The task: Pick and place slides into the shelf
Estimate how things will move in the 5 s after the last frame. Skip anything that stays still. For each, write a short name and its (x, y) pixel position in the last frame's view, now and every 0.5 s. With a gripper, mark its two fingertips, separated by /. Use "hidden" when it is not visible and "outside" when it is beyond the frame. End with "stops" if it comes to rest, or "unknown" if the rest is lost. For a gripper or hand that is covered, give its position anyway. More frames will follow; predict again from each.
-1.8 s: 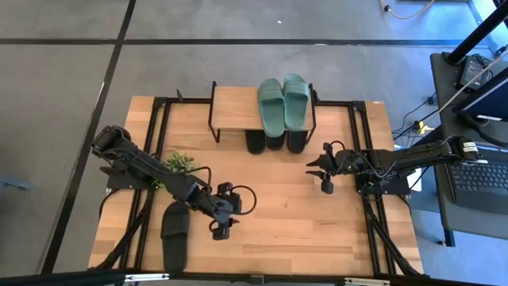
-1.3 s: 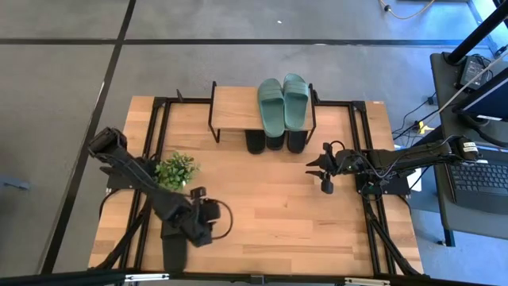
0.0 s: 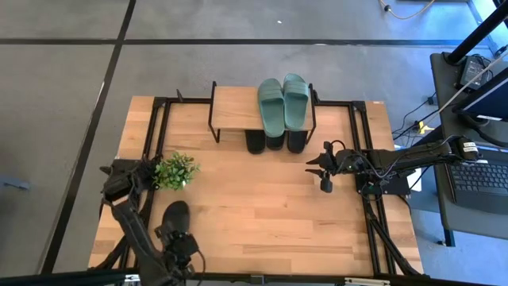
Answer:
black slide sandal: (175, 237) (175, 234) (175, 232) (178, 236) (197, 239) (224, 223) (229, 193) (235, 163) (234, 159) (233, 155) (233, 153)
robot's left gripper: (181, 233)/(186, 243) (169, 218)/(174, 226) (167, 214)/(172, 222) (171, 216)/(172, 218) (190, 228)/(190, 228) (232, 188)/(232, 188) (228, 149)/(228, 149) (233, 149)/(233, 149) (229, 144)/(229, 144) (229, 141)/(229, 144) (230, 139)/(231, 142)

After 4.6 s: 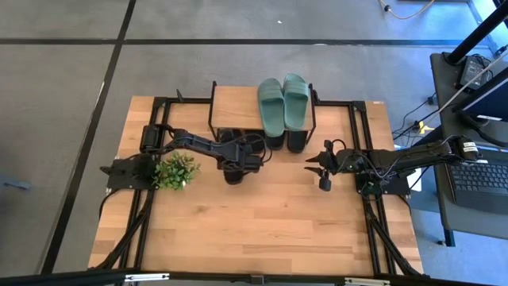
black slide sandal: (233, 154) (233, 153) (233, 153) (233, 153) (233, 153) (233, 153) (232, 147) (232, 137) (231, 130) stops
robot's left gripper: (230, 141)/(230, 144) (230, 139)/(231, 143) (229, 138)/(231, 146) (231, 141)/(233, 150) (242, 185)/(242, 195) (238, 190)/(238, 199) (236, 173)/(237, 182) (235, 157)/(237, 166) (236, 164)/(237, 173) (243, 158)/(241, 169) (215, 147)/(216, 157)

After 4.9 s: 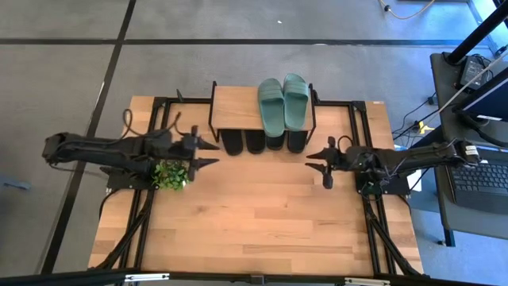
robot's left gripper: (220, 149)/(219, 159) (207, 147)/(207, 157) (197, 142)/(199, 152) stops
robot's right gripper: (305, 163)/(306, 157) (313, 161)/(314, 156) (319, 158)/(320, 153) stops

